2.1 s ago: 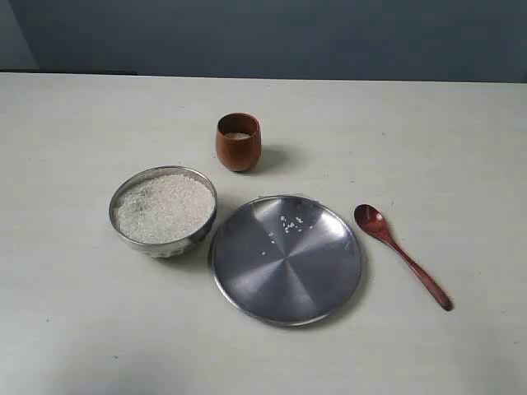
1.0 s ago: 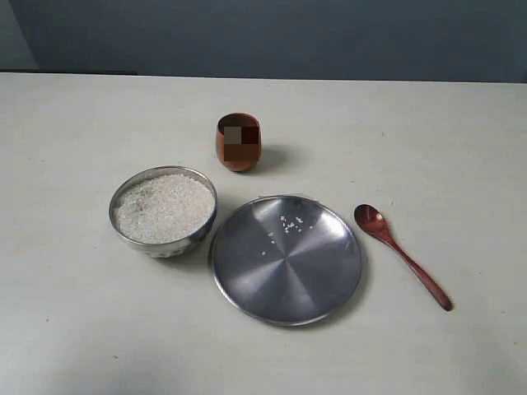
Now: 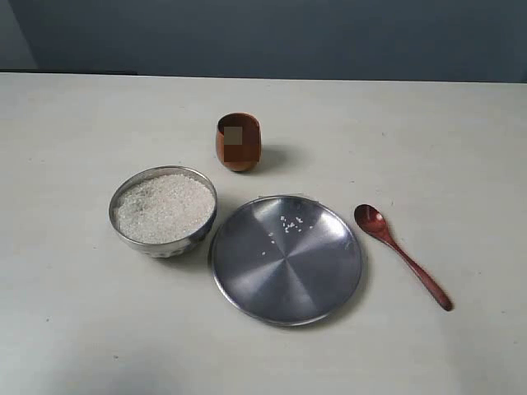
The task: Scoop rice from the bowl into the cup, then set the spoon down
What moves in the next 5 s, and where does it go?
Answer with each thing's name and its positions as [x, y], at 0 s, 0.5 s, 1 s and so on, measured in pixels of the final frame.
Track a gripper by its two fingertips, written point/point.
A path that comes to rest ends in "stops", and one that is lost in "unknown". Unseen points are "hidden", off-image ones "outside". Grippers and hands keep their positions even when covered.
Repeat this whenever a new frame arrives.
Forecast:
robot's right gripper: outside outside outside outside outside [522, 105]/[522, 105] [450, 198]/[450, 198] [431, 257]/[431, 257] [421, 282]/[442, 271] [427, 267]/[451, 255] [426, 265]/[450, 255]

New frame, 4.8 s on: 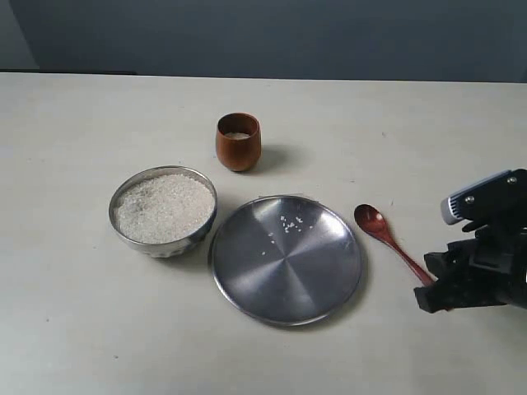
red-brown wooden spoon: [403, 258] [405, 257] [404, 256] [404, 246] [402, 237] [393, 207] [315, 146] hidden hidden hidden hidden
robot's right gripper: [428, 262]/[453, 251] [420, 285]/[443, 275] [415, 286]/[438, 277] [425, 284]/[437, 280] [413, 264]/[425, 259] [413, 234]/[424, 227] [356, 169]/[363, 155] [286, 151]/[287, 134] [251, 165]/[247, 151] [243, 177]/[240, 162] [234, 196]/[232, 181]

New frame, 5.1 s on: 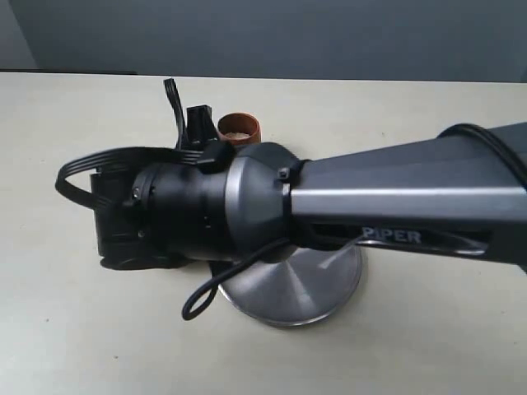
red-brown wooden spoon: hidden hidden hidden [200, 198] [211, 164] [259, 117] [274, 116] [281, 118] hidden hidden hidden
robot's right gripper: [232, 199]/[230, 184] [223, 213]/[224, 198] [228, 220]/[231, 205] [223, 215]/[229, 201] [230, 179]/[239, 167] [280, 131]/[290, 121] [292, 133]/[300, 122] [309, 131]/[315, 119] [305, 136]/[309, 123] [307, 128]/[309, 115] [307, 125]/[308, 111]

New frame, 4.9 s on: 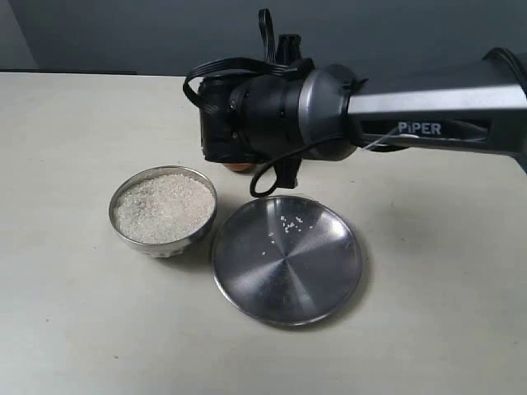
red-brown wooden spoon: hidden hidden [296, 228] [287, 254] stops
robot's right gripper: [306, 125]/[306, 111] [297, 135]/[306, 125] [305, 252]/[317, 246] [292, 280]/[317, 266] [316, 225]/[318, 224] [419, 155]/[421, 154] [521, 210]/[522, 209] outside stops

